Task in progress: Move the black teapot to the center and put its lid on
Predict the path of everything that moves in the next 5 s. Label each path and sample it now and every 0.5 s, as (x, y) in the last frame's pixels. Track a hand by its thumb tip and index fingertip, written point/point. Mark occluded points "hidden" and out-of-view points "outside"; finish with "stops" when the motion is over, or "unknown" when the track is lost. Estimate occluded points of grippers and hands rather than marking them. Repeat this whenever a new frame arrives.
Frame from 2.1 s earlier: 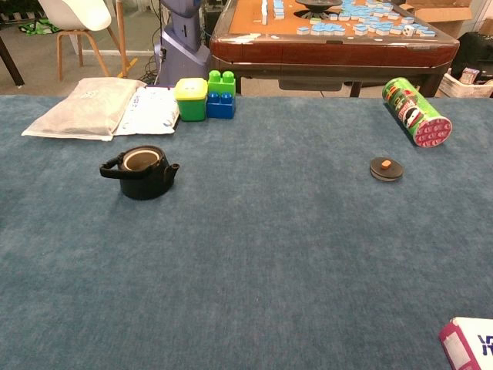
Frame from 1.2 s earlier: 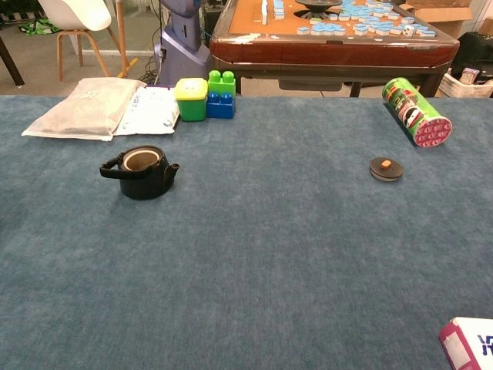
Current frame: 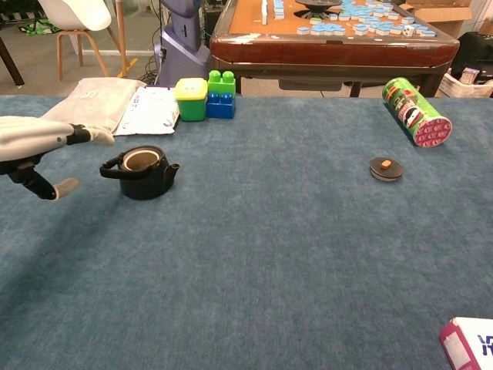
black teapot: (143, 173) (143, 173) (143, 173) (143, 173) (143, 173) (144, 173) (144, 173) (149, 175) (165, 179) (186, 182) (205, 189)
left robot hand: (76, 182)/(112, 142) (106, 188)/(135, 162) (116, 184)/(139, 168) (117, 190)/(141, 169) (124, 191)/(141, 173) (134, 184)/(140, 183) (133, 172)/(136, 175) (149, 160)/(152, 163) (175, 152)/(178, 154) (189, 145)/(191, 146) (206, 144)/(208, 144)

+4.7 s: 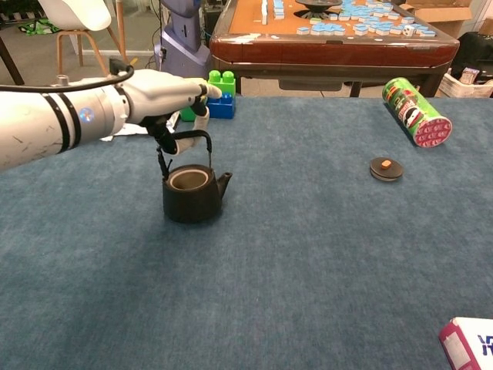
black teapot: (193, 184) (213, 192) (227, 180) (242, 170) (264, 174) (289, 181) (295, 190) (286, 197) (270, 208) (255, 219) (252, 222)
left robot hand: (194, 140)/(196, 142) (213, 146)/(216, 145) (232, 135)/(235, 133) (252, 127)/(255, 124) (278, 131)/(282, 127) (302, 138)/(307, 133) (304, 150)/(309, 144) (289, 169)/(298, 161) (253, 184)/(271, 166) (227, 215)/(253, 190) (204, 232)/(238, 200)

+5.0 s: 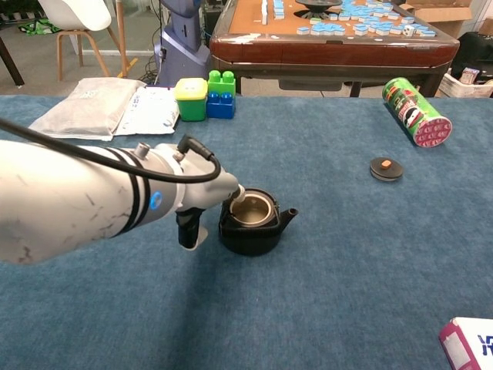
left robot hand: (204, 232)/(238, 200) (203, 198)/(242, 163) (163, 89)/(204, 56) outside outside outside outside outside outside outside outside
right robot hand: outside outside outside outside outside (490, 144)/(448, 103) (471, 154)/(432, 116) (441, 169)/(406, 135) (416, 174)/(384, 144) (406, 180)/(374, 151) (400, 180)/(371, 155)

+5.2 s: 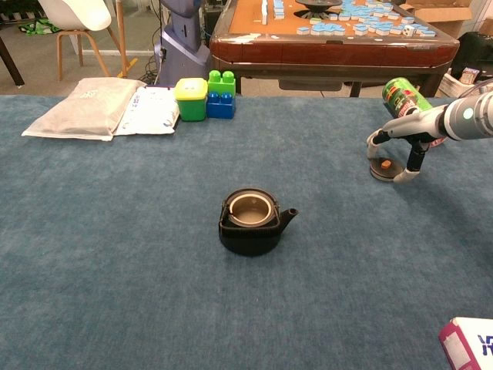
black lid with orange knob: (386, 169) (386, 169) (391, 172) (393, 173) (393, 173) (393, 173) (392, 172) (394, 171) (386, 162) (368, 154) (338, 161)
right robot hand: (396, 180)/(371, 157) (394, 177)/(371, 159) (399, 178)/(378, 161) (403, 180)/(378, 160) (407, 184)/(376, 156) (407, 186)/(377, 161) (403, 182)/(378, 163) (405, 181)/(379, 162) (398, 172)/(371, 154) (380, 165)/(351, 146) (351, 173)/(320, 152)

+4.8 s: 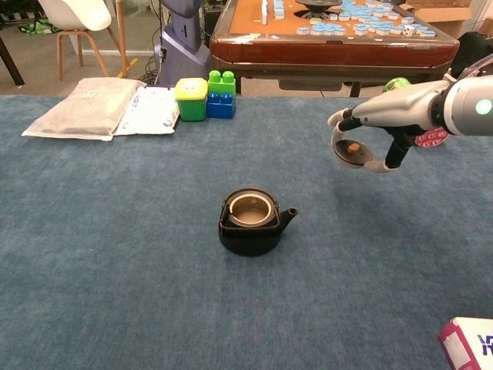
black lid with orange knob: (353, 153) (315, 171) (282, 184) (263, 188) (257, 193) (256, 197) (254, 202) stops
right robot hand: (366, 165)/(335, 145) (330, 184)/(297, 162) (298, 198)/(263, 174) (279, 200)/(245, 177) (274, 205)/(240, 182) (272, 209)/(239, 186) (272, 209)/(235, 182) (274, 195)/(235, 163) (300, 200)/(256, 167) (310, 213)/(264, 180) (314, 226)/(267, 193)

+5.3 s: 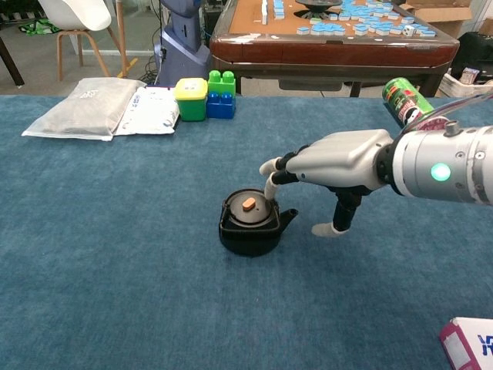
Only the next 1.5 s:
right robot hand: (314, 230)/(269, 197) (342, 165)/(297, 127) (465, 105)/(417, 58) outside

